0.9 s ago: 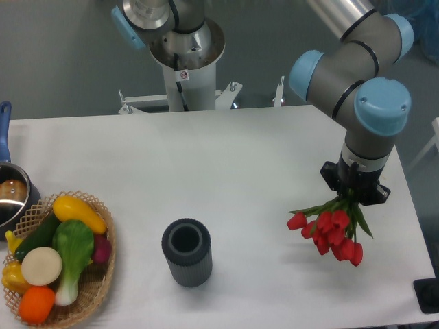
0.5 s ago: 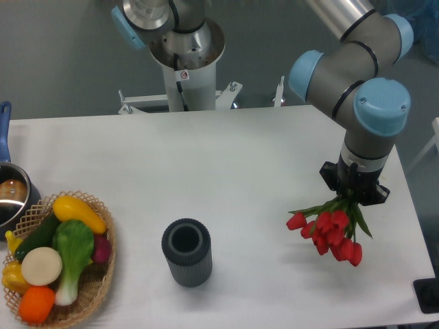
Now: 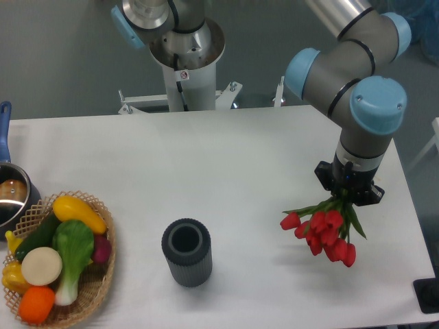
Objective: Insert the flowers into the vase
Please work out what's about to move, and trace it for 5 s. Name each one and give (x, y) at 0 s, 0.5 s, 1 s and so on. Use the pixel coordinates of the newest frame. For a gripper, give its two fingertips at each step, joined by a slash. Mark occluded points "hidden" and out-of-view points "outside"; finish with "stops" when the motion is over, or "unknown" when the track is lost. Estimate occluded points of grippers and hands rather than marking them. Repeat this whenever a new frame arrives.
bouquet of red tulips: (327, 230) (302, 227) (273, 227) (236, 225) (209, 214) (192, 194) (179, 179) (174, 188) (174, 202) (174, 211) (172, 215)
gripper: (340, 204)/(340, 204) (318, 201)/(318, 201) (289, 204)/(289, 204) (257, 213)/(257, 213) (218, 209)/(218, 209) (200, 190)/(200, 190) (191, 183)/(191, 183) (180, 192)/(180, 192) (182, 208)/(182, 208) (183, 213)/(183, 213) (179, 217)/(179, 216)

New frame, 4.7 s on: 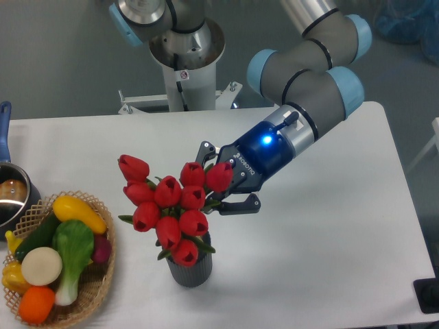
bouquet of red tulips: (174, 212) (171, 217) (168, 221) (168, 228) (170, 236) (171, 242) (171, 239) (171, 230) stops
gripper: (183, 215)/(183, 214) (177, 220)/(176, 219) (173, 222)/(171, 221) (176, 230)/(175, 228) (178, 236)/(176, 233) (181, 242)/(178, 238) (187, 249)/(173, 231) (206, 247)/(177, 211) (241, 234)/(208, 201) (292, 218)/(253, 192) (343, 201)/(300, 184)

